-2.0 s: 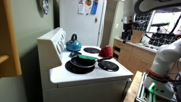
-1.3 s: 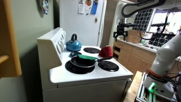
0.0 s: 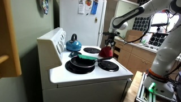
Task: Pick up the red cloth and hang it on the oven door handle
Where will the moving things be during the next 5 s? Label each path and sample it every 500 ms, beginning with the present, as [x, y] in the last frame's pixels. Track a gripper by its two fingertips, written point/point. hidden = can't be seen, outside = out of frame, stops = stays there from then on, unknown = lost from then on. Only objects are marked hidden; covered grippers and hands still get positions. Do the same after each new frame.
red cloth: [106, 52] [107, 51] [110, 51] [117, 50] [118, 50] [121, 52] [123, 53] [121, 54] [118, 53] [116, 53] [116, 54]
gripper: [111, 50]/[106, 48] [111, 48]/[111, 48] [115, 45]/[114, 45] [121, 43]/[121, 43] [122, 45]/[122, 45] [126, 46]/[126, 46] [128, 47]/[128, 47] [125, 48]/[124, 48] [121, 48]/[121, 48] [119, 48]/[119, 48] [118, 50]/[118, 50]

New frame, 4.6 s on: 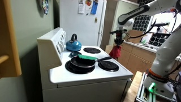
red cloth: [115, 53] [116, 55] [115, 53] [115, 52] [115, 54] [116, 57] [118, 59] [118, 61] [117, 63] [116, 64] hidden
gripper: [118, 48]/[118, 48] [118, 50]/[118, 50] [118, 48]/[118, 48] [118, 47]/[117, 47] [118, 50]/[117, 49] [118, 53]/[117, 53] [120, 55]/[120, 55] [120, 57]/[119, 57] [118, 59]/[118, 59] [119, 59]/[117, 59] [120, 55]/[115, 55]

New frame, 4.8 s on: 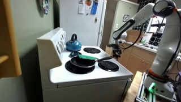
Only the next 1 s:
gripper: [120, 57]/[115, 57] [121, 52]/[115, 52] [123, 47]/[115, 47]

